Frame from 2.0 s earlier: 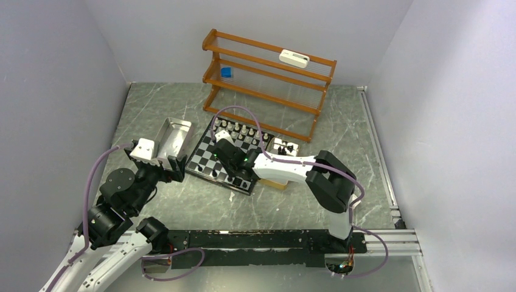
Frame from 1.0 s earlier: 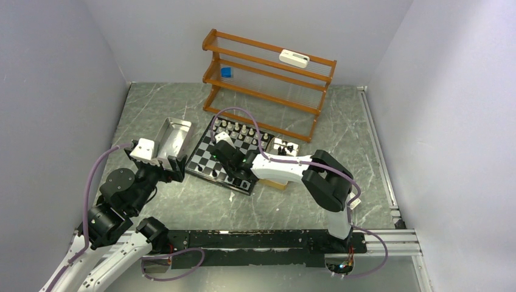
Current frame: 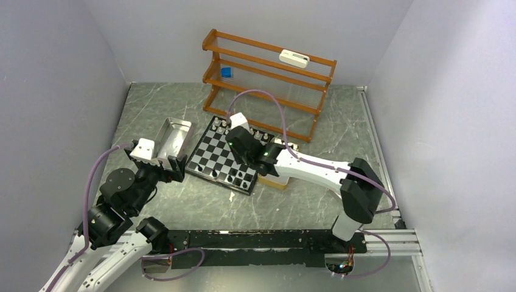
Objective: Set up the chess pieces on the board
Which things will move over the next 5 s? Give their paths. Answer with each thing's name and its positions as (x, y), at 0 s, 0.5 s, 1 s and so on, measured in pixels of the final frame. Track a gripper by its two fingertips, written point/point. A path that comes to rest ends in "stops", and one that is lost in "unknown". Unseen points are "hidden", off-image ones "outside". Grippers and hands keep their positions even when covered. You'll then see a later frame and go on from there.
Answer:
robot's right gripper: (238, 151)/(246, 148) (276, 145)/(283, 144) (279, 147)/(284, 146) (278, 150)/(282, 148) (277, 147)/(281, 146) (278, 146)/(282, 145) (279, 146)/(281, 145) (278, 147)/(280, 146) (278, 143)/(279, 143) (258, 146)/(259, 146) (233, 159)/(234, 158)

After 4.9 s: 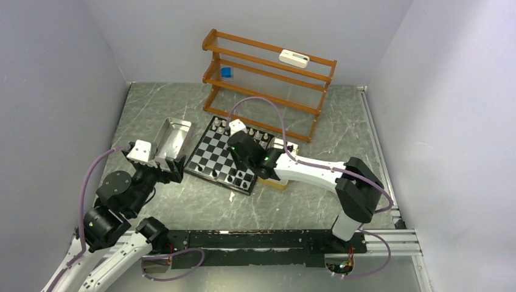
robot's right gripper: (235, 158)/(237, 157) (224, 163)/(225, 162) (224, 166)/(226, 165) (224, 166)/(226, 165) (224, 167)/(226, 166) (223, 167)/(226, 165) (221, 163)/(226, 160) (236, 152)/(241, 150) (276, 145)/(281, 144) (281, 146)/(286, 145) (281, 144)/(285, 144)

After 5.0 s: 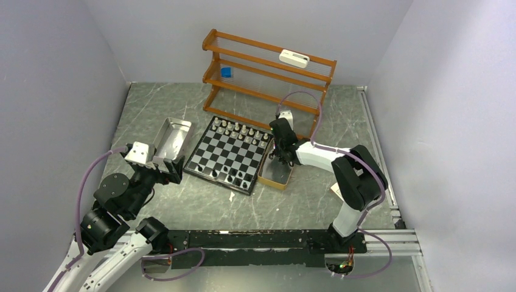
robot's right gripper: (281, 144)/(285, 144) (282, 145)/(286, 145) (282, 146)/(285, 146) (283, 146)/(285, 146) (282, 144)/(284, 144) (272, 142)/(273, 142) (234, 146)/(236, 145) (219, 160)/(221, 159) (217, 162)/(219, 161) stops

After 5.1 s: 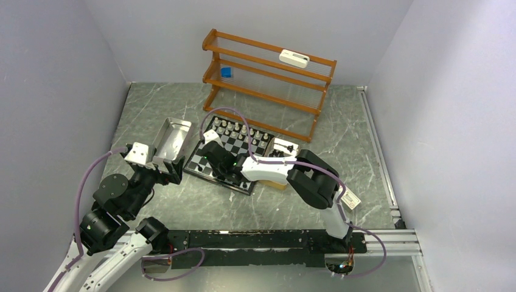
robot's right gripper: (216, 164)/(219, 163) (216, 164)/(219, 163) (216, 164)/(218, 163) (216, 164)/(219, 162) (216, 157)/(221, 154) (221, 149)/(223, 148) (226, 153)/(228, 152) (222, 159)/(224, 158) (221, 160)/(222, 159) stops

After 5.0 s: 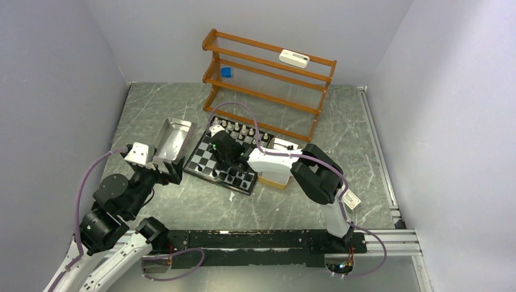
robot's right gripper: (219, 162)/(220, 161) (223, 154)/(226, 153) (247, 138)/(254, 136) (277, 146)/(282, 145) (279, 151)/(285, 149) (280, 156)/(285, 154) (280, 161)/(285, 159) stops

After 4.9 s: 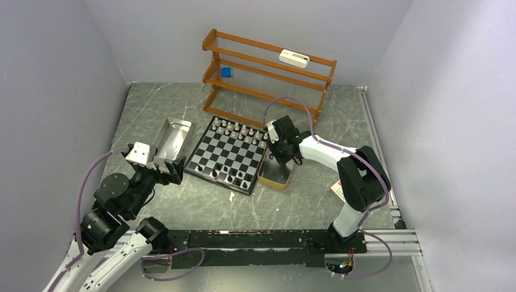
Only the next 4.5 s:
black chess piece: hidden hidden hidden hidden hidden (282, 162) (279, 158) (280, 154) (278, 146) (274, 144)
robot's left gripper: (158, 148)/(185, 155) (158, 148)/(185, 155) (158, 148)/(185, 155) (159, 148)/(185, 156) (159, 148)/(185, 156) (159, 148)/(185, 156) (159, 148)/(185, 155) (189, 148)/(209, 155) (239, 149)/(252, 154) (261, 147)/(273, 152)
robot's right gripper: (278, 161)/(284, 158) (279, 164)/(284, 160) (279, 163)/(282, 160) (277, 164)/(283, 161) (279, 163)/(283, 161) (278, 161)/(281, 160) (275, 159)/(278, 158) (277, 152)/(280, 152) (278, 146)/(280, 147) (276, 139)/(277, 140)

